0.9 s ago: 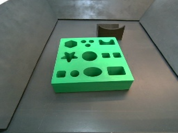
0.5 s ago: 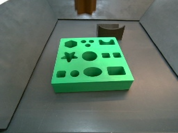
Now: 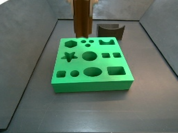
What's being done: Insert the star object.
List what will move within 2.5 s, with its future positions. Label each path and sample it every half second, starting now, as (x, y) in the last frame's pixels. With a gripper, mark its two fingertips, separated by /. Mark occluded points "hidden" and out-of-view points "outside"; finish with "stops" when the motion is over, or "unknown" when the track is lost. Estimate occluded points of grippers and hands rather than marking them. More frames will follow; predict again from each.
brown star peg: (83, 18) (75, 29) (67, 40) (67, 43) (68, 47) (68, 52)
robot gripper: (73, 15)/(91, 17) (65, 26)/(82, 29) (57, 37)/(72, 40) (57, 39)/(71, 44) (59, 43)/(71, 48) (60, 48)/(71, 53)

